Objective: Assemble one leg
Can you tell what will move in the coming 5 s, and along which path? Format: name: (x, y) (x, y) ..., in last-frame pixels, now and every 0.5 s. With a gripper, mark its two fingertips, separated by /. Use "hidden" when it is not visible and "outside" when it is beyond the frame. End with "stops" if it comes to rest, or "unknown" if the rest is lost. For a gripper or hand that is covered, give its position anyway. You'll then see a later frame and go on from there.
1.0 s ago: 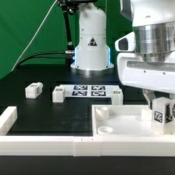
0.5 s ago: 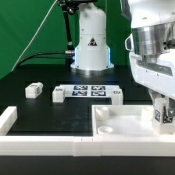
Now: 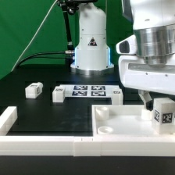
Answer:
gripper: (154, 110)/outside (151, 111)/outside (152, 113)/outside (157, 112)/(172, 110) (157, 110)/(173, 111) (162, 109)/(173, 113) (161, 108)/(173, 115) (150, 108)/outside (150, 111)/outside (150, 112)/outside (156, 111)/(169, 109)

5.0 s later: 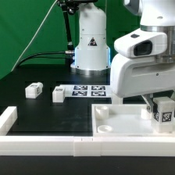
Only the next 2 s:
white table leg with tags: (163, 115) (160, 116) (157, 116) (153, 115) (150, 115)
white square tabletop: (130, 123) (129, 122) (127, 122) (124, 121) (122, 121)
gripper: (156, 111)/(169, 109) (156, 110)/(171, 110) (149, 109)/(164, 112) (141, 108)/(157, 113) (135, 106)/(164, 115)

